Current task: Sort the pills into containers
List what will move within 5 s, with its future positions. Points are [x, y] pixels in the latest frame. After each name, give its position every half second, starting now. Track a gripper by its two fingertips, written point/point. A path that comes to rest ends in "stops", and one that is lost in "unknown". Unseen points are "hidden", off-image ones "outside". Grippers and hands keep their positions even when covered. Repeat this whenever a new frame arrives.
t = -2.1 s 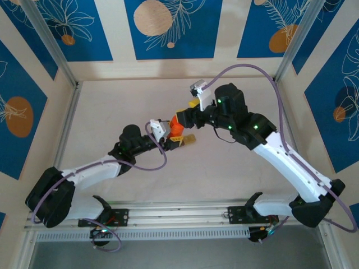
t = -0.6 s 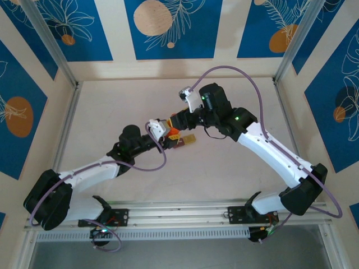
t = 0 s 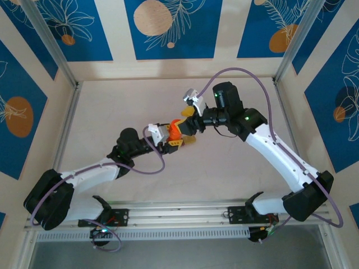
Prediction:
orange pill bottle: [175, 130] [176, 128] [175, 127] [174, 127] [174, 127] [175, 127] [177, 128] [178, 132] [179, 136] [177, 130] [177, 128]
robot's left gripper: [177, 129]/[182, 139] [177, 127]/[182, 137] [177, 127]/[182, 137] [177, 127]/[182, 137] [177, 127]/[182, 137] [178, 128]/[182, 138] [179, 128]/[183, 139] [182, 131]/[184, 143] [184, 136]/[185, 148] [180, 130]/[184, 141] [179, 128]/[183, 139]
robot's right gripper: [176, 125]/[182, 114] [169, 128]/[178, 114] [170, 129]/[180, 116] [170, 126]/[179, 114] [170, 127]/[176, 117] [170, 126]/[176, 117] [177, 130]/[178, 120] [182, 135]/[179, 124] [188, 136]/[183, 113] [170, 130]/[180, 116] [173, 124]/[186, 114]

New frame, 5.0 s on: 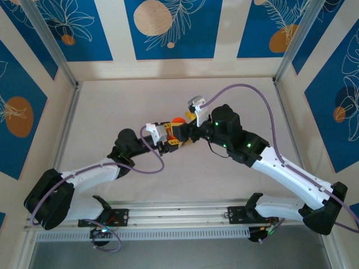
robot's left gripper: [179, 128]/[183, 139] [178, 127]/[183, 138] [178, 128]/[183, 138] [178, 128]/[183, 138] [178, 128]/[182, 138] [178, 128]/[182, 139] [180, 130]/[183, 142] [183, 131]/[184, 144] [185, 135]/[186, 147] [179, 126]/[183, 136] [178, 126]/[183, 136]
robot's right gripper: [173, 124]/[186, 114] [171, 124]/[185, 114] [171, 124]/[185, 115] [170, 125]/[185, 115] [169, 124]/[183, 116] [172, 125]/[179, 118] [181, 134]/[182, 123] [182, 137]/[179, 125] [183, 132]/[182, 110] [177, 122]/[191, 112] [175, 120]/[191, 112]

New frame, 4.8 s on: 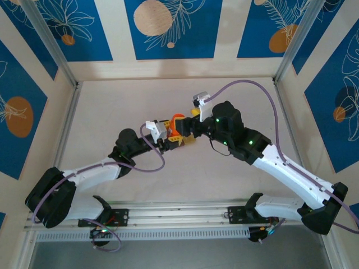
orange pill bottle: [176, 126] [176, 126] [177, 128] [178, 130] [179, 133] [180, 133] [181, 132] [178, 129] stops
robot's left gripper: [178, 125]/[183, 135] [177, 126]/[182, 136] [177, 126]/[182, 136] [178, 127]/[183, 138] [182, 133]/[184, 145] [184, 135]/[185, 147] [183, 132]/[186, 143] [181, 129]/[184, 140] stops
robot's right gripper: [176, 119]/[191, 112] [171, 123]/[187, 114] [173, 122]/[182, 117] [174, 127]/[179, 118] [179, 136]/[176, 125] [183, 137]/[177, 118] [181, 137]/[183, 115] [173, 121]/[189, 110] [171, 123]/[187, 113] [171, 125]/[186, 115] [171, 125]/[185, 116]

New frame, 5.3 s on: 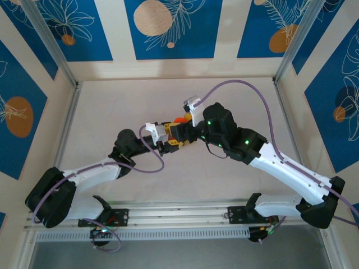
orange pill bottle: [178, 129] [178, 131] [180, 136] [180, 136] [180, 133] stops
robot's left gripper: [180, 128]/[184, 139] [180, 130]/[184, 141] [183, 135]/[185, 147] [184, 137]/[185, 149] [184, 136]/[186, 147] [181, 130]/[185, 141] stops
robot's right gripper: [171, 126]/[184, 117] [174, 129]/[182, 121] [179, 142]/[177, 130] [183, 149]/[176, 132] [187, 144]/[182, 121] [175, 131]/[184, 115] [179, 120]/[195, 111] [173, 123]/[190, 115] [173, 125]/[188, 118] [174, 125]/[184, 120] [174, 133]/[179, 123]

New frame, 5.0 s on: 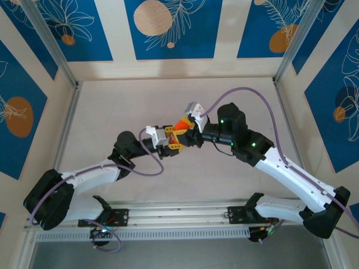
robot's right gripper: [173, 133]/[179, 123] [179, 142]/[176, 130] [183, 149]/[176, 129] [183, 146]/[179, 122] [172, 130]/[183, 113] [175, 121]/[193, 113] [170, 125]/[188, 116] [172, 127]/[187, 120] [170, 129]/[186, 121] [170, 129]/[183, 122] [172, 132]/[179, 124]

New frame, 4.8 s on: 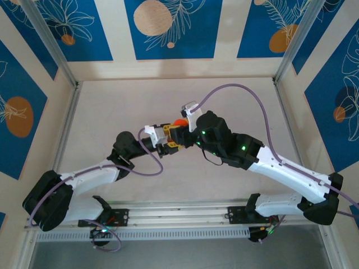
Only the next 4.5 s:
robot's left gripper: [179, 129]/[183, 140] [181, 132]/[184, 143] [181, 131]/[184, 142] [181, 131]/[184, 142] [181, 130]/[184, 141] [176, 125]/[181, 135] [175, 124]/[180, 133] stops
robot's right gripper: [171, 128]/[181, 123] [175, 139]/[176, 127] [181, 138]/[177, 126] [184, 142]/[176, 124] [178, 131]/[177, 110] [169, 120]/[184, 110] [173, 116]/[190, 111] [171, 119]/[188, 114] [173, 120]/[185, 116] [170, 123]/[177, 117]

